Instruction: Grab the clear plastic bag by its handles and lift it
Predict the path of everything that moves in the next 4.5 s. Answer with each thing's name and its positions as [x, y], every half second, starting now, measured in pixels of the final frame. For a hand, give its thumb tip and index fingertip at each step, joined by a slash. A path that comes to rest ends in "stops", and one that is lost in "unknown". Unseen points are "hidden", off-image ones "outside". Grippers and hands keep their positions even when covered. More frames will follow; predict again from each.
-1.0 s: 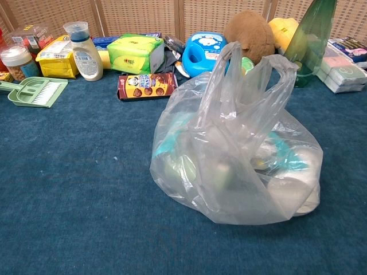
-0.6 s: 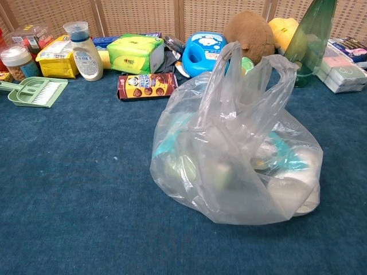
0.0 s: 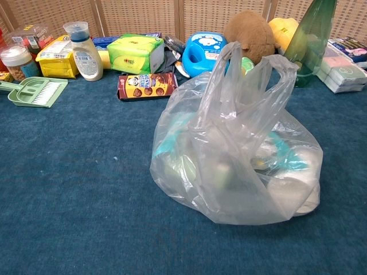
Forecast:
clear plastic bag with items: [236, 149] [236, 149] [236, 149] [235, 149] [234, 149] [234, 149] [234, 147] [236, 133] [245, 109] [264, 93]
five-fingered robot hand: outside outside [366, 68]/[318, 87] [321, 59]/[282, 88] [279, 33]/[246, 78] [254, 33]/[218, 77] [263, 9]/[192, 59] [261, 0]/[202, 21] outside outside

